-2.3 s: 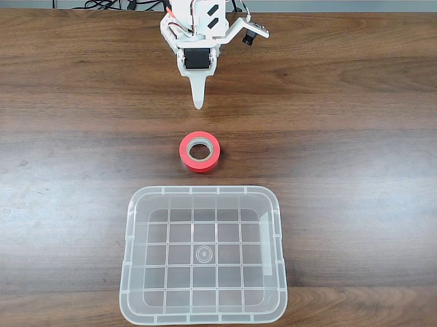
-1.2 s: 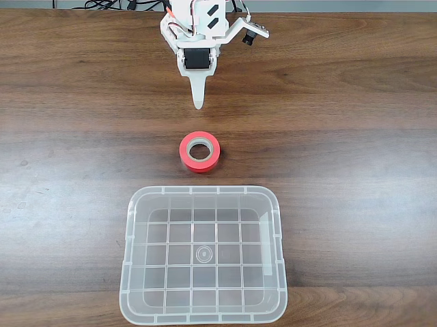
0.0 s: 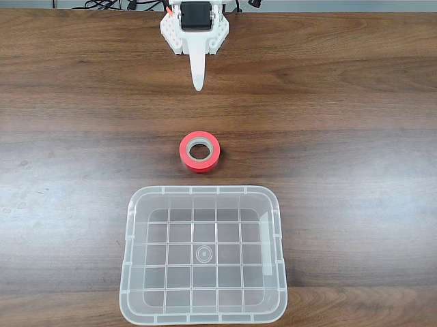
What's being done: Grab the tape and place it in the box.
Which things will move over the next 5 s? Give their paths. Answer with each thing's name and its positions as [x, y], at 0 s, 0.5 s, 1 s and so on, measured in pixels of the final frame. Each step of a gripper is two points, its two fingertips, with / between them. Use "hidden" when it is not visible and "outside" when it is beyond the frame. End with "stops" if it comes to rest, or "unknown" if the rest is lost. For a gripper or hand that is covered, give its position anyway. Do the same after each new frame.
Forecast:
red tape roll: [199, 151] [199, 151] [199, 151] [199, 151] [199, 151] [200, 147] [199, 141] [191, 133] [184, 126] [195, 170] [208, 229]
gripper: [199, 94]/[199, 94] [196, 107]/[196, 107] [195, 143]/[195, 143] [195, 147]/[195, 143] [196, 142]/[195, 129] [201, 146]/[200, 139] [202, 146]/[201, 142] [189, 139]/[188, 135] [186, 128]/[186, 124] [202, 156]/[201, 152] [206, 241]/[206, 236]

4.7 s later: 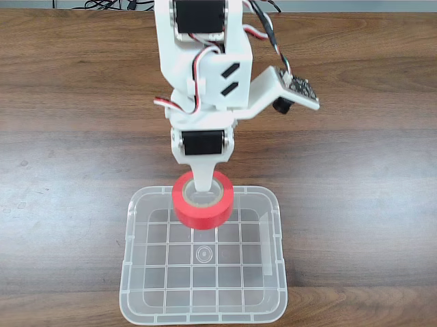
red tape roll: [203, 200] [212, 249] [216, 256] [217, 260] stops
gripper: [204, 196]/[204, 191] [213, 247]/[212, 242] [216, 249]/[213, 229] [215, 241]/[213, 222] [213, 201]/[213, 200] [202, 142]/[202, 141] [200, 97]/[200, 97] [200, 116]/[200, 116] stops

